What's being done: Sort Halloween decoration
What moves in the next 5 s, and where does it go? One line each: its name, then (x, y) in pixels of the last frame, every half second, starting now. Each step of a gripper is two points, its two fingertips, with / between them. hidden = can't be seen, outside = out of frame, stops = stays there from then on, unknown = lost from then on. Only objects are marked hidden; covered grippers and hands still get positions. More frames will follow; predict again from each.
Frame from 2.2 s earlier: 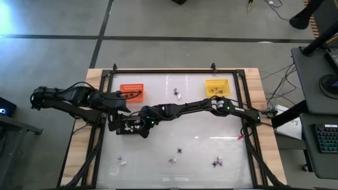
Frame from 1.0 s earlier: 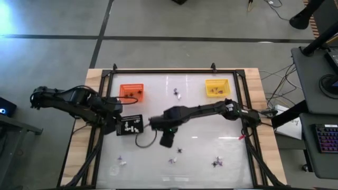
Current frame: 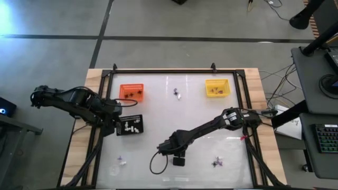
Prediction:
robot's left gripper: (121, 123)/(121, 127) (121, 123)/(121, 127) (122, 123)/(121, 127) (122, 113)/(123, 118) (122, 106)/(123, 111) (122, 101)/(124, 105) (123, 99)/(125, 103) (123, 99)/(125, 103) (125, 101)/(128, 105) stops
robot's right gripper: (180, 152)/(180, 149) (181, 151)/(181, 149) (176, 148)/(176, 148) (164, 136)/(164, 136) (152, 115)/(152, 115) (143, 97)/(143, 97) (141, 85)/(141, 85) (141, 90)/(141, 90) (140, 92)/(140, 92) (140, 93)/(140, 92) (154, 94)/(154, 92)

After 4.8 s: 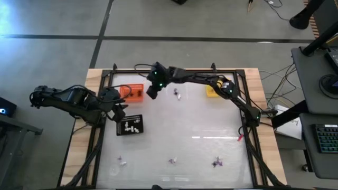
robot's right gripper: (146, 92)/(147, 91) (163, 94)/(164, 92) (168, 89)/(169, 87) (175, 88)/(176, 87) (175, 88)/(177, 86) (176, 88)/(177, 87) (177, 87)/(177, 87) (187, 84)/(187, 84) (206, 83)/(206, 83) (217, 88)/(217, 88) (217, 89)/(217, 89)

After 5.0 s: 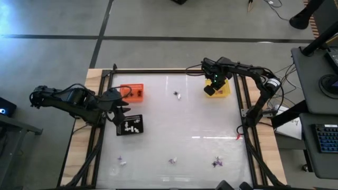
robot's left gripper: (129, 105)/(130, 109) (129, 105)/(130, 109) (129, 105)/(130, 109) (136, 106)/(138, 110) (148, 111)/(150, 115) (154, 121)/(155, 125) (154, 127)/(154, 132) (153, 130)/(153, 134) stops
robot's right gripper: (217, 89)/(217, 89) (214, 88)/(215, 87) (213, 89)/(216, 87) (211, 90)/(213, 88) (212, 92)/(213, 90) (211, 98)/(213, 97) (210, 116)/(212, 114) (215, 137)/(216, 135) (221, 148)/(222, 145) (221, 156)/(222, 152) (220, 157)/(221, 154)

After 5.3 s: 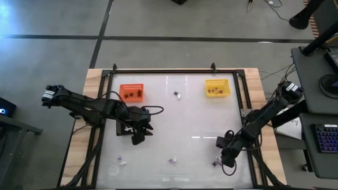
white toy ghost: (220, 158) (220, 158) (220, 158) (220, 158) (212, 151) (195, 138) (180, 128) (166, 125) (165, 123) (164, 122) (162, 121)
robot's left gripper: (153, 130)/(153, 135) (153, 130)/(153, 134) (153, 130)/(153, 134) (153, 130)/(153, 134) (155, 126)/(154, 130) (161, 121)/(161, 125) (164, 117)/(164, 122) (164, 119)/(164, 124) (164, 119)/(164, 124) stops
robot's right gripper: (221, 158)/(222, 154) (219, 156)/(221, 153) (221, 161)/(222, 157) (223, 160)/(223, 160) (215, 153)/(215, 153) (194, 137)/(194, 137) (180, 131)/(180, 131) (167, 126)/(167, 126) (164, 123)/(164, 123) stops

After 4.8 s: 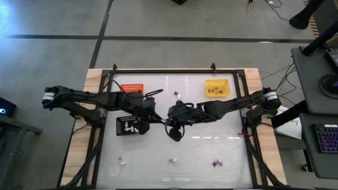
white toy ghost: (163, 121) (158, 122) (143, 126) hidden hidden hidden hidden (134, 123) stops
robot's left gripper: (163, 121)/(163, 121) (158, 123)/(158, 123) (138, 126)/(138, 126) (132, 126)/(132, 126) (132, 125)/(133, 127) (133, 124)/(134, 127) (134, 116)/(135, 118) (131, 114)/(131, 117) (125, 113)/(125, 116) (122, 112)/(122, 115) (122, 112)/(121, 115)
robot's right gripper: (164, 122)/(164, 122) (164, 124)/(165, 120) (172, 124)/(173, 120) (178, 124)/(179, 120) (181, 123)/(182, 120) (182, 123)/(182, 120) (182, 123)/(182, 120) (180, 123)/(182, 120) (180, 129)/(182, 127) (183, 141)/(186, 139) (203, 157)/(206, 154)

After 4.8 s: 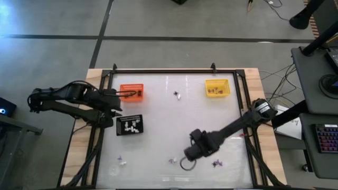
robot's left gripper: (122, 112)/(121, 115) (122, 112)/(121, 115) (122, 112)/(121, 115) (122, 112)/(121, 115) (122, 112)/(121, 115) (121, 111)/(120, 115) (118, 110)/(117, 113) (118, 109)/(118, 112) (118, 106)/(118, 110) (117, 98)/(119, 101) (117, 97)/(119, 99)
robot's right gripper: (197, 148)/(200, 145) (212, 162)/(214, 159) (219, 168)/(222, 165) (220, 167)/(223, 164) (222, 165)/(223, 165) (222, 166)/(222, 166) (212, 155)/(212, 155) (211, 132)/(211, 132) (211, 104)/(211, 104) (217, 86)/(217, 86) (217, 87)/(217, 87)

